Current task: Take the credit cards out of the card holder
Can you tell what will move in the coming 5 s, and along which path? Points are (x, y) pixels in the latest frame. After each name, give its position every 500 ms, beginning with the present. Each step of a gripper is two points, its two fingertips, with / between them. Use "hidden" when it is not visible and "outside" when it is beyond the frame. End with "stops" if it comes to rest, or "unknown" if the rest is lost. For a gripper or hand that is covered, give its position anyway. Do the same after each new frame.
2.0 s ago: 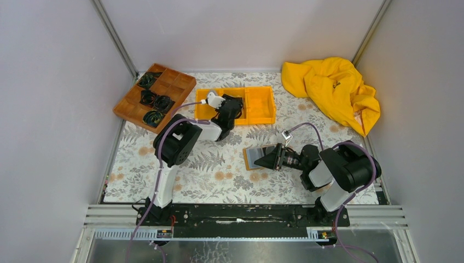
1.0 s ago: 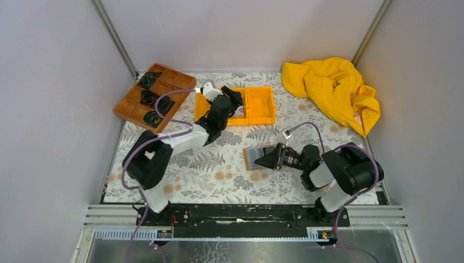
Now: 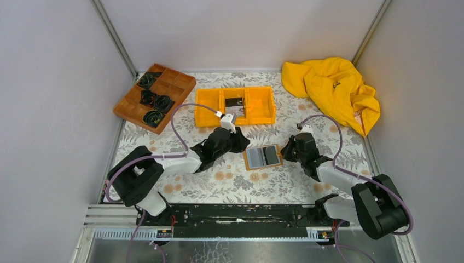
robot's left gripper: (244, 140)/(249, 141) (253, 146)/(257, 147) (260, 153)/(260, 153) (254, 151)/(265, 150) (257, 153)/(268, 152) (257, 153)/(267, 152) (260, 158)/(269, 157) stops
robot's right gripper: (282, 151)/(282, 151) (275, 152)/(275, 152) (273, 152)/(273, 152) (273, 152)/(273, 152) (273, 152)/(273, 152) (273, 152)/(273, 152) (273, 152)/(273, 152) (273, 152)/(273, 152) (273, 152)/(273, 152) (271, 153)/(271, 153) (274, 150)/(274, 150)

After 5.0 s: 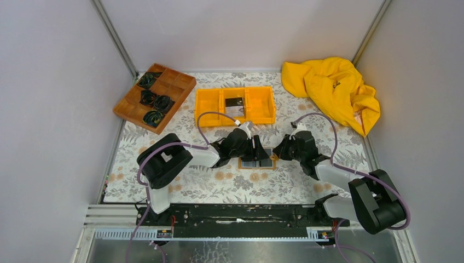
robot's left gripper: (259, 157)/(268, 156) (258, 157)/(268, 156) (259, 157)/(267, 156) (262, 157)/(270, 155) (260, 158)/(268, 155) (260, 155)/(268, 152) (261, 154)/(268, 150) (264, 154)/(270, 151) (269, 149)/(275, 145) (267, 149)/(273, 144) (264, 151)/(270, 145)

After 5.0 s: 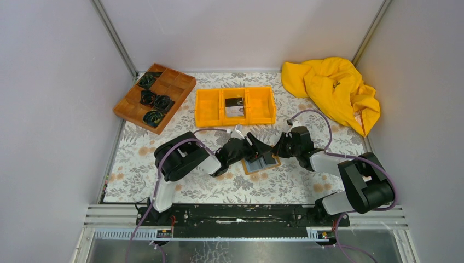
black credit card: (268, 157) (267, 158) (266, 158) (266, 157) (266, 157) (260, 156) (252, 154) (245, 150) (234, 144) (223, 137) (225, 134)
robot's left gripper: (264, 151)/(270, 145) (261, 153)/(266, 147) (257, 153)/(260, 150) (258, 154)/(261, 151) (260, 153)/(260, 153) (254, 155)/(254, 155) (248, 153)/(248, 153) (242, 153)/(242, 153) (227, 140)/(227, 140) (218, 136)/(218, 136) (223, 133)/(223, 133)

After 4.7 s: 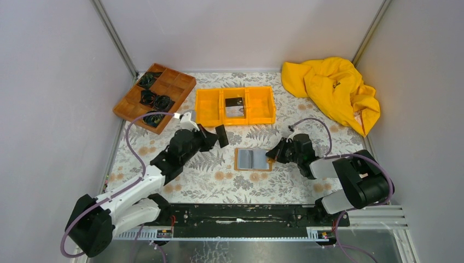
black credit card: (222, 136) (228, 133) (241, 144) (248, 151) (248, 152) (248, 151) (252, 126) (257, 100) (247, 96) (236, 93) (231, 92)
robot's left gripper: (218, 136)/(218, 136) (224, 130)/(224, 130) (236, 142)/(236, 142) (242, 147)/(242, 147) (243, 147)/(243, 147) (242, 146)/(242, 146) (242, 146)/(242, 146) (232, 138)/(232, 138) (223, 134)/(224, 134) stops
robot's right gripper: (267, 154)/(267, 154) (270, 150)/(270, 150) (264, 144)/(268, 143) (256, 152)/(259, 149) (255, 154)/(256, 152) (253, 155)/(253, 155) (254, 155)/(254, 155) (261, 106)/(261, 106) (247, 104)/(247, 104) (230, 95)/(230, 95) (231, 96)/(231, 96)

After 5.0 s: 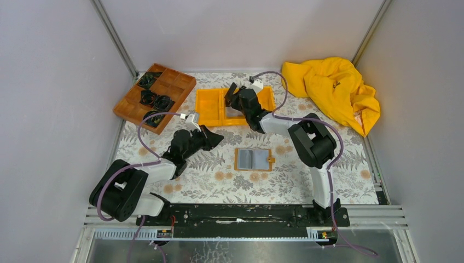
black credit card: (231, 92) (248, 91) (258, 93) (258, 97) (257, 102) (258, 108) stops
robot's left gripper: (222, 136)/(223, 136) (223, 136)/(224, 136) (223, 137)/(224, 137) (224, 137)/(224, 137) (224, 137)/(225, 137) (224, 138)/(225, 138) (224, 138)/(225, 138) (211, 135)/(226, 134) (200, 138)/(215, 133) stops
robot's right gripper: (231, 97)/(231, 97) (248, 98)/(248, 98) (260, 98)/(260, 98) (258, 103)/(258, 103) (256, 102)/(257, 103) (255, 105)/(258, 106) (268, 103)/(268, 103) (246, 143)/(259, 139) (247, 152)/(257, 148) (238, 160)/(247, 154) (237, 162)/(246, 156)

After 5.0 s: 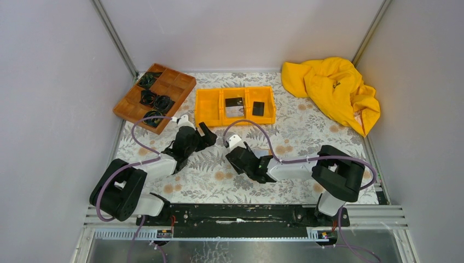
robot's left gripper: (202, 140)/(216, 135) (202, 140)/(216, 135) (202, 140)/(216, 135) (207, 138)/(220, 134) (230, 145)/(242, 146) (241, 150)/(251, 152) (246, 151)/(256, 155) (233, 138)/(246, 141) (220, 125)/(239, 122) (232, 145)/(238, 145) (245, 158)/(245, 158)
robot's right gripper: (237, 162)/(245, 156) (241, 159)/(241, 159) (243, 158)/(243, 158) (246, 153)/(246, 153) (255, 156)/(255, 156) (264, 161)/(267, 160) (272, 161)/(277, 161) (264, 153)/(276, 151) (263, 145)/(276, 142) (261, 152)/(261, 152) (257, 158)/(257, 158)

